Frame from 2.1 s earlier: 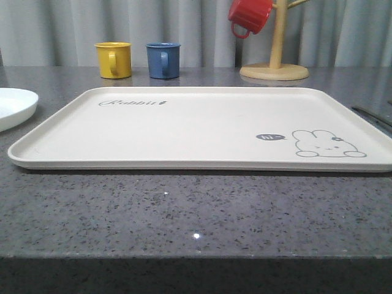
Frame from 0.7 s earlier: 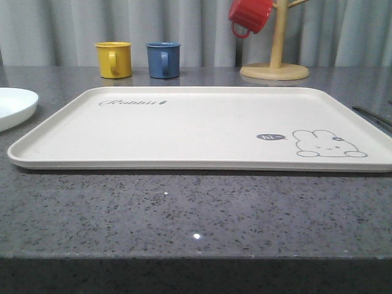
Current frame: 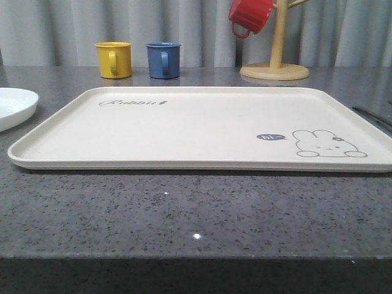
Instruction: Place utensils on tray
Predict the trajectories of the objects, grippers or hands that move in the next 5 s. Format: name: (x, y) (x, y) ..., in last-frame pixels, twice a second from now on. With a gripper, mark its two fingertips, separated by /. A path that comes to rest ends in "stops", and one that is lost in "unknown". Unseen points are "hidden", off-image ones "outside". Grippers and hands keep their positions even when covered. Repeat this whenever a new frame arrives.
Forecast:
white plate: (15, 108) (15, 108) (15, 108) (15, 108) (15, 108) (15, 108) (20, 100) (61, 85) (124, 105) (138, 115) (140, 120)
robot's left gripper: outside outside outside outside outside outside outside outside (82, 73)/(83, 73) (88, 96)/(99, 94) (63, 10)/(89, 8)

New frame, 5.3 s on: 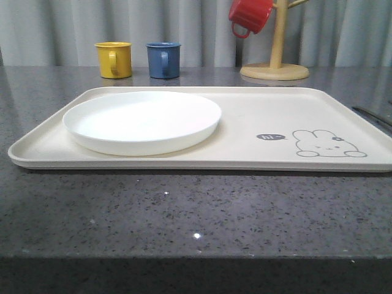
metal fork: (376, 117) (376, 117) (376, 117) (376, 117) (376, 117) (376, 117) (376, 104) (364, 53) (303, 77) (277, 104) (256, 127)
robot's right gripper: outside outside outside outside (386, 117)/outside outside outside outside (288, 81)/(294, 82) (253, 108)/(258, 110) (248, 112)/(261, 117)

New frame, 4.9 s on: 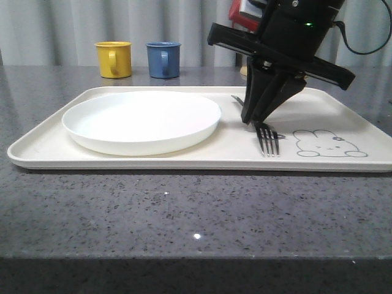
pair of metal chopsticks: (390, 102) (390, 102) (390, 102) (390, 102) (390, 102) hidden hidden (322, 98) (306, 126) (303, 130) (303, 130)
robot's right gripper: (249, 113)/(259, 116) (253, 95)/(276, 102) outside outside outside outside outside (320, 94)/(332, 98) (309, 124)/(327, 130) (355, 68)/(385, 70) outside

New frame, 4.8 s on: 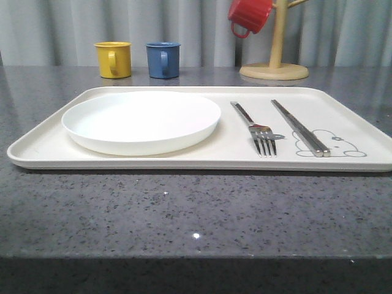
metal spoon: hidden hidden hidden hidden hidden (389, 56) (359, 91) (347, 122) (344, 129) stops
robot's right gripper: outside outside outside outside outside outside (352, 91)/(359, 93) (332, 108)/(340, 111) (328, 108)/(349, 114) outside outside

